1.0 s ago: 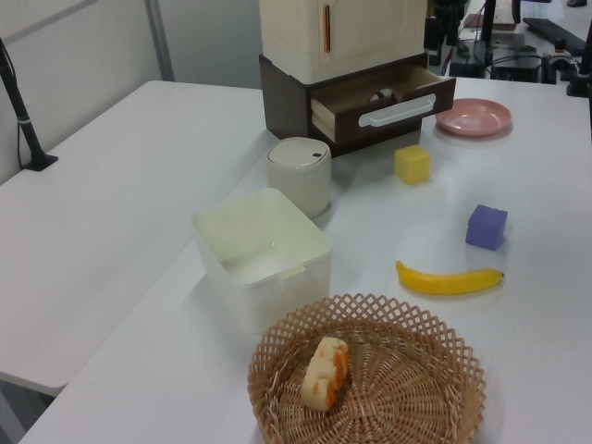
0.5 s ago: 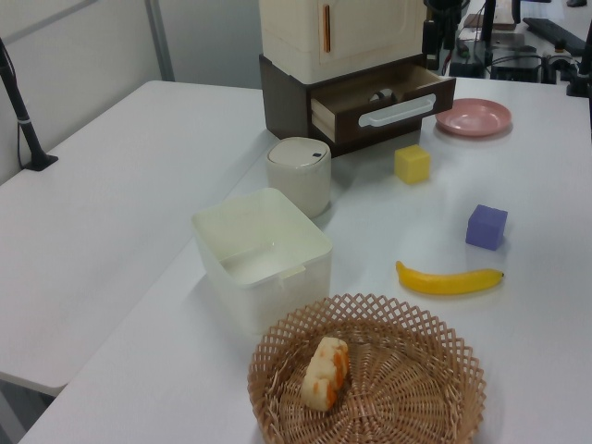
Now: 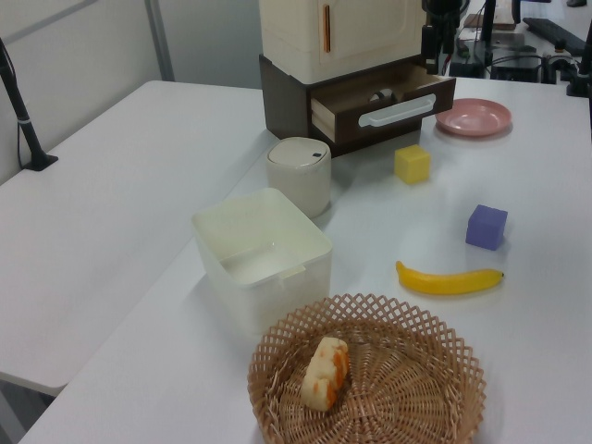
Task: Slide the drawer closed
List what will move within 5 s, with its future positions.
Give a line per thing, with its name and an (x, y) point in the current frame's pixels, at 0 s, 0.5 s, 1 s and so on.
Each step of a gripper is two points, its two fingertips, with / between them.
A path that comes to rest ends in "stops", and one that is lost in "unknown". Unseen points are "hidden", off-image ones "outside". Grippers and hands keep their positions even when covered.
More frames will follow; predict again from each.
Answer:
gripper: (448, 55)/(433, 74) (449, 52)/(434, 71) (449, 47)/(433, 65) (449, 48)/(430, 65) (445, 57)/(427, 75) (443, 57)/(425, 76) stops

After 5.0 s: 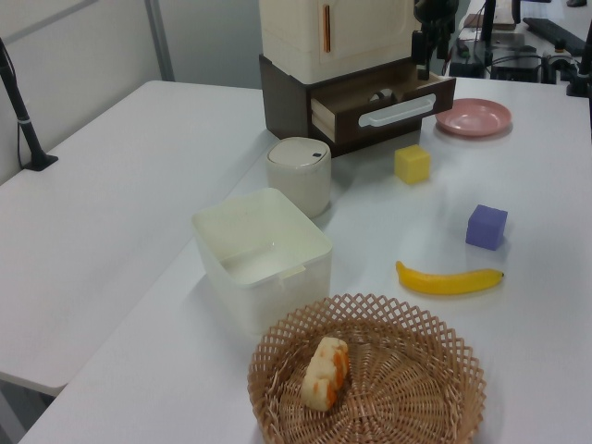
brown drawer with white handle: (381, 103) (381, 103) (381, 103) (381, 103) (381, 103) (380, 102) (376, 99) (366, 91) (358, 86) stops
gripper: (442, 60)/(424, 79) (443, 62)/(429, 81) (443, 67)/(430, 87) (437, 95)/(426, 114) (434, 119)/(423, 130) (418, 121)/(405, 129) (410, 116)/(396, 122) (397, 104)/(383, 109) (390, 94)/(375, 98) (413, 101)/(399, 112) (430, 86)/(414, 105)

